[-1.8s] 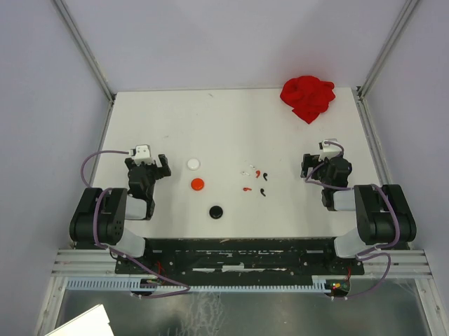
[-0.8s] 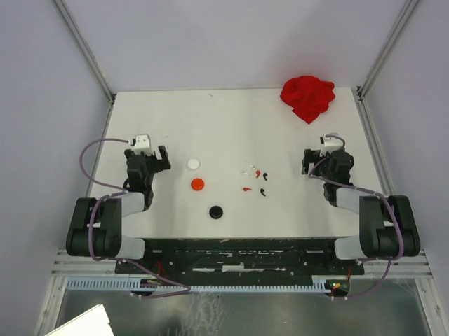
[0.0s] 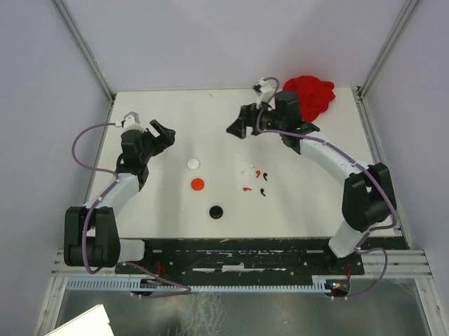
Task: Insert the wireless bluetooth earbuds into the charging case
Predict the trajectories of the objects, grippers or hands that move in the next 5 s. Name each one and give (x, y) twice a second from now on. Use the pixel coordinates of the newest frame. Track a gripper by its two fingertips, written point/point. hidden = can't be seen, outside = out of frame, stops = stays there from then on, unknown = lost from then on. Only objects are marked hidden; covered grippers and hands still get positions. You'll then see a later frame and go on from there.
white round charging case: (193, 164) (193, 164) (193, 164) (193, 164) (193, 164) hidden hidden hidden hidden (222, 150) (221, 151)
robot's left gripper: (157, 141)/(173, 132) (152, 148)/(170, 138) (151, 151)/(169, 141) (149, 152)/(167, 142) (146, 154)/(164, 143) (146, 155)/(164, 144) (145, 155)/(163, 144) (157, 150)/(172, 141) (190, 147)/(199, 139) (207, 152)/(213, 145) (210, 150)/(215, 144)
robot's right gripper: (229, 129)/(244, 123) (203, 163)/(217, 149) (193, 164)/(203, 148) (192, 169)/(201, 154) (191, 172)/(198, 158) (192, 172)/(197, 160) (192, 170)/(196, 160) (205, 160)/(211, 151) (216, 157)/(223, 148) stops

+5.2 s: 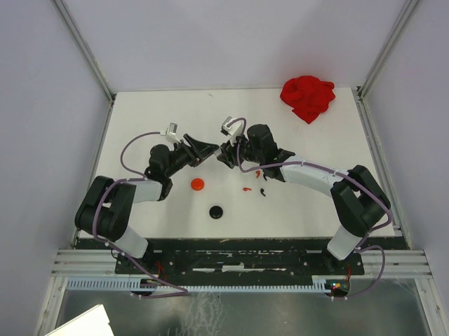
white round charging case: (220, 151) (220, 151) (220, 151) (221, 151) (223, 151) (224, 150) (217, 144) (214, 143) (221, 152) (226, 155) (228, 155)
robot's left gripper: (213, 151)/(218, 147) (216, 151)/(219, 148) (217, 150)/(219, 149) (218, 149)/(219, 147) (222, 150)/(223, 148) (222, 149)/(223, 147) (219, 146)/(220, 145) (207, 140)/(208, 138) (216, 150)/(217, 148) (224, 156)/(225, 154) (226, 153)/(227, 151)
robot's right gripper: (218, 157)/(225, 148) (218, 157)/(225, 149) (218, 157)/(225, 148) (229, 146)/(245, 133) (229, 148)/(247, 139) (230, 152)/(247, 144) (233, 153)/(250, 146) (238, 160)/(252, 154) (234, 154)/(248, 148) stops

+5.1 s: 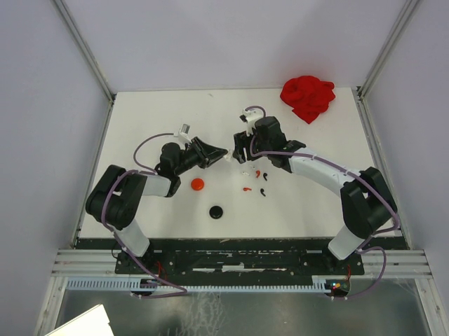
white round charging case: (228, 155) (229, 153) (230, 150) (231, 150) (229, 150) (220, 149) (211, 149) (210, 150) stops
robot's left gripper: (226, 153)/(227, 152) (227, 152)/(228, 150) (229, 148)/(230, 146) (230, 148)/(231, 146) (230, 148)/(231, 146) (214, 150)/(214, 147) (208, 147)/(209, 145) (206, 148)/(206, 145) stops
robot's right gripper: (233, 155)/(247, 149) (233, 159)/(247, 153) (234, 159)/(247, 153) (234, 160)/(247, 154) (234, 161)/(248, 156) (238, 162)/(251, 156) (239, 169)/(246, 164) (240, 174)/(247, 169) stops

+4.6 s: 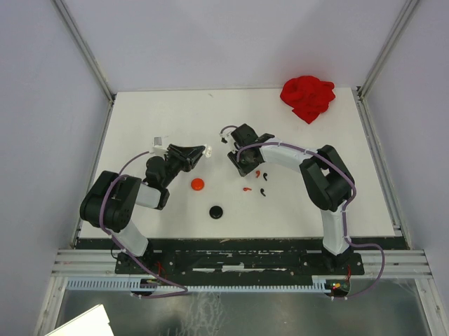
white round charging case: (208, 150) (207, 150) (207, 150) (207, 150) (211, 150) (219, 149) (227, 148) (230, 150) (231, 149) stops
robot's left gripper: (203, 149)/(204, 147) (203, 150)/(203, 147) (203, 150)/(203, 147) (203, 150)/(203, 147) (203, 150)/(203, 147) (219, 147)/(219, 144) (225, 148)/(224, 145) (229, 148)/(228, 145) stops
robot's right gripper: (242, 174)/(246, 171) (242, 174)/(246, 171) (242, 174)/(245, 171) (242, 174)/(245, 172) (242, 167)/(242, 167) (238, 146)/(238, 146) (232, 147)/(232, 147) (231, 146)/(231, 146) (232, 148)/(232, 148) stops

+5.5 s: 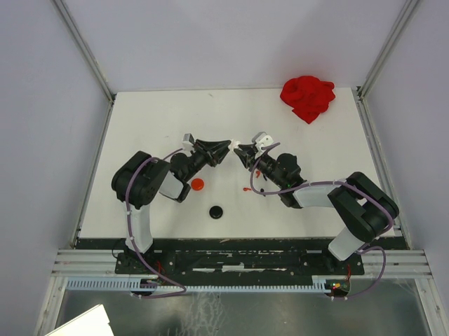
white round charging case: (234, 145) (235, 145) (226, 145) (220, 146) (219, 149) stops
robot's left gripper: (231, 144)/(230, 141) (231, 144)/(230, 141) (224, 144)/(223, 141) (216, 148)/(215, 145) (215, 149)/(214, 146) stops
robot's right gripper: (233, 150)/(237, 146) (237, 147)/(250, 138) (251, 133)/(268, 128) (252, 163)/(266, 157) (254, 165)/(268, 159) (254, 166)/(268, 160) (255, 170)/(269, 164) (256, 169)/(270, 162) (256, 165)/(270, 159) (252, 159)/(267, 154) (253, 154)/(267, 148)

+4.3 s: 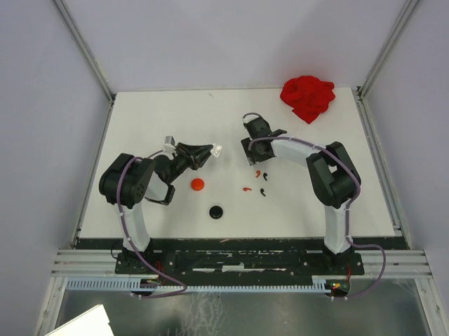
white round charging case: (216, 150) (216, 150) (216, 151) (216, 151) (216, 152) (216, 152) (216, 152) (220, 154) (226, 153) (228, 151) (229, 149)
white earbud: (252, 165) (251, 164) (250, 163) (249, 162) (249, 162) (249, 162) (249, 162) hidden hidden (232, 137) (231, 139)
robot's left gripper: (213, 149)/(212, 146) (212, 149)/(212, 147) (212, 150)/(212, 147) (212, 150)/(212, 147) (213, 151)/(212, 148) (212, 151)/(212, 148) (212, 151)/(212, 148) (215, 153)/(215, 150) (223, 153)/(222, 150) (226, 149)/(225, 146) (227, 147)/(226, 144)
robot's right gripper: (254, 161)/(268, 156) (254, 156)/(268, 151) (246, 152)/(257, 147) (246, 161)/(255, 157) (244, 160)/(251, 157) (245, 161)/(250, 159) (247, 159)/(247, 159) (244, 138)/(244, 138) (236, 136)/(236, 136) (232, 138)/(232, 138) (232, 140)/(232, 140)

